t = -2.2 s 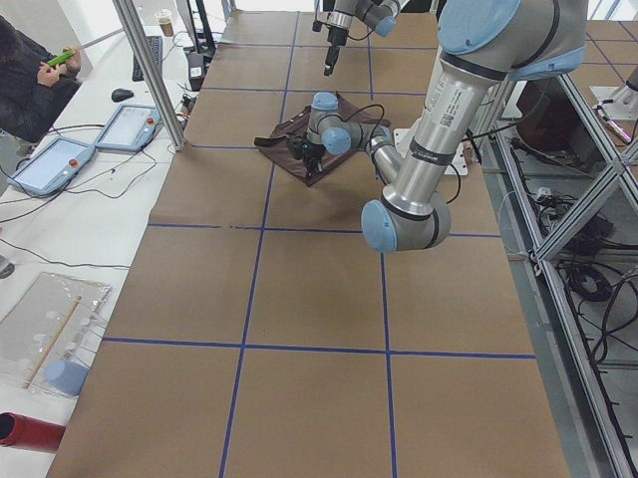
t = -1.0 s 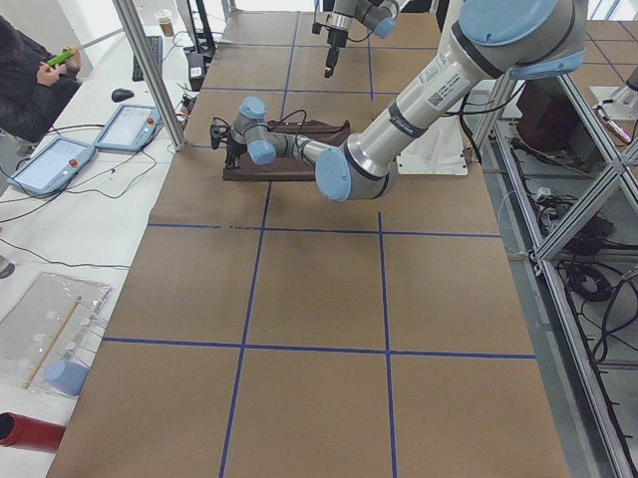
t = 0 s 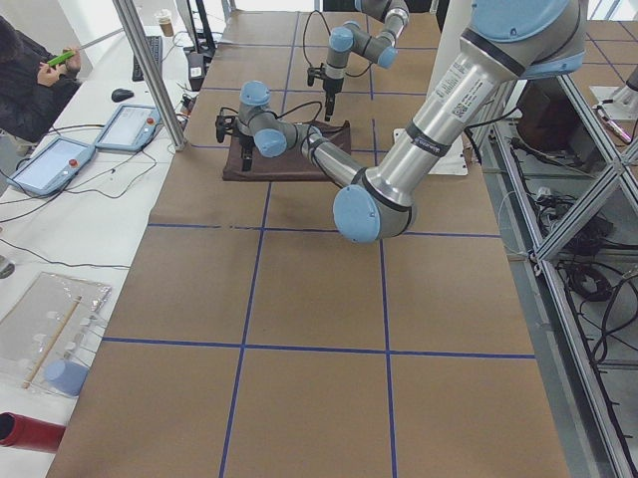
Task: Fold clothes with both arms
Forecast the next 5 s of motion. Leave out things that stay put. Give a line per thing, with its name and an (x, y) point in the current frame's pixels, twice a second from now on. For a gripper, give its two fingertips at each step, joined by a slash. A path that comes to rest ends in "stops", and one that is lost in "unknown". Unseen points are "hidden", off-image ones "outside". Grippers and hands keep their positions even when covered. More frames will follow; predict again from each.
robot's right gripper: (327, 119)/(327, 107) (332, 138)/(332, 123) (339, 135)/(337, 119) (340, 132)/(337, 116) (338, 128)/(335, 111) (340, 116)/(338, 100) (334, 118)/(331, 103) (329, 131)/(326, 117) (334, 132)/(332, 117) stops

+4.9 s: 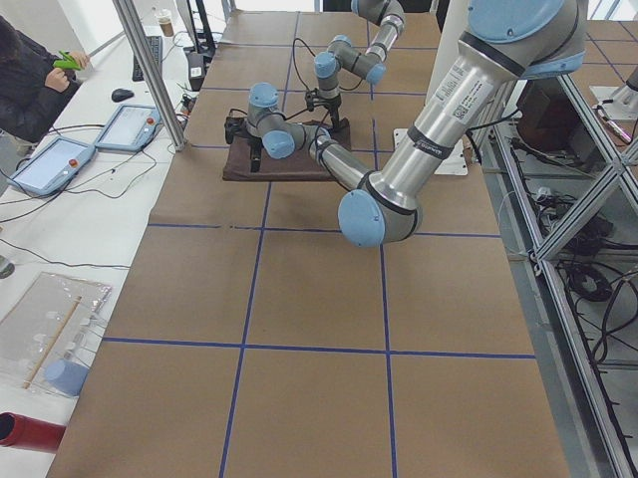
robot's left gripper: (254, 172)/(254, 151) (254, 171)/(254, 150) (254, 170)/(254, 150) (254, 170)/(255, 149) (270, 167)/(268, 146) (324, 169)/(314, 150) (351, 176)/(339, 161) (355, 181)/(343, 167) (352, 180)/(346, 174) (349, 177)/(348, 176) (348, 169)/(348, 168)
robot's right gripper: (338, 133)/(336, 118) (338, 131)/(336, 116) (337, 123)/(335, 108) (333, 114)/(332, 100) (320, 112)/(319, 101) (320, 106)/(321, 98) stops

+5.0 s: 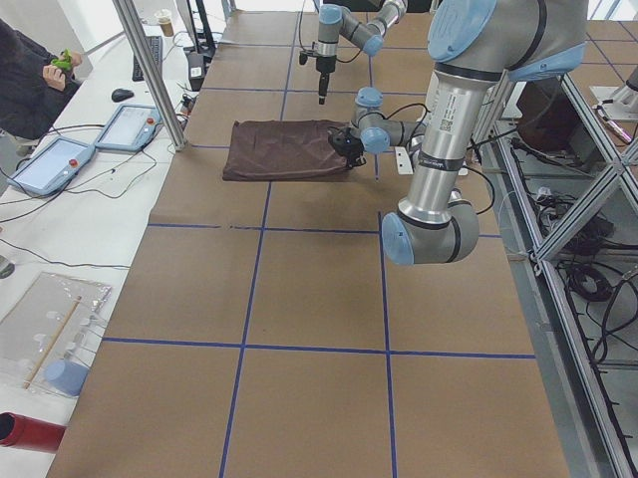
robot's right gripper: (324, 107)/(326, 99) (335, 120)/(342, 112) (343, 128)/(351, 117) (343, 132)/(351, 121) (342, 133)/(350, 122) (341, 133)/(349, 122) (341, 133)/(348, 123) (341, 133)/(349, 122) (342, 133)/(349, 124) (343, 134)/(349, 126) (343, 132)/(346, 128)

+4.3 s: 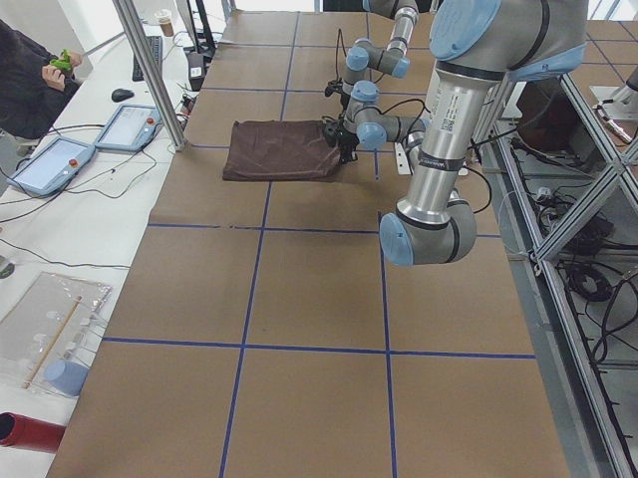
dark brown shirt: (286, 150) (286, 150) (286, 150) (295, 150) (315, 150) (312, 153) (303, 155) (297, 157) stops
robot's left gripper: (342, 164)/(341, 163) (341, 164)/(341, 163) (341, 164)/(341, 163) (344, 157)/(343, 157) (374, 143)/(374, 143) (371, 146)/(371, 145) (319, 157)/(319, 156) (262, 176)/(261, 171) (239, 190)/(235, 171) (241, 184)/(239, 162) (246, 178)/(245, 155)
robot's right gripper: (343, 134)/(348, 125) (343, 133)/(347, 127) (342, 130)/(342, 130) (342, 125)/(342, 124) (362, 109)/(362, 109) (349, 111)/(349, 111) (305, 118)/(305, 118) (269, 127)/(273, 123) (256, 117)/(265, 108) (267, 118)/(272, 108) (306, 133)/(304, 120)

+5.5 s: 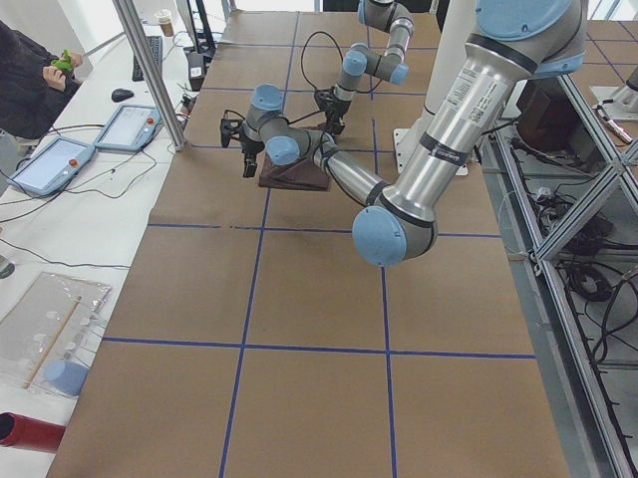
robot's left gripper: (246, 177)/(245, 155) (246, 177)/(245, 154) (246, 177)/(245, 155) (246, 178)/(246, 156) (246, 178)/(246, 156) (246, 178)/(245, 156) (246, 178)/(246, 156) (246, 178)/(246, 156) (246, 178)/(245, 156) (233, 181)/(235, 159) (200, 226)/(213, 203)
robot's right gripper: (331, 139)/(326, 129) (327, 139)/(324, 133) (323, 140)/(320, 135) (324, 141)/(321, 135) (325, 141)/(323, 137) (323, 139)/(323, 139) (301, 128)/(301, 127) (274, 130)/(274, 129) (264, 127)/(263, 120) (260, 100)/(255, 85) (280, 38)/(274, 25)

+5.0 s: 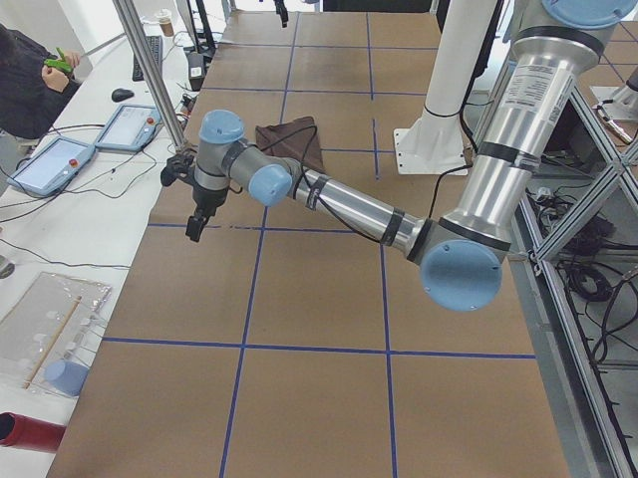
robot's left gripper: (197, 233)/(211, 209) (198, 323)/(227, 297) (208, 341)/(234, 311) (245, 334)/(259, 302) (268, 341)/(282, 307) (267, 357)/(283, 322) (266, 356)/(282, 321) (267, 357)/(278, 320) stops
robot's right gripper: (283, 33)/(277, 21) (308, 11)/(304, 4) (308, 11)/(306, 3) (315, 13)/(313, 5) (319, 13)/(318, 7) stops

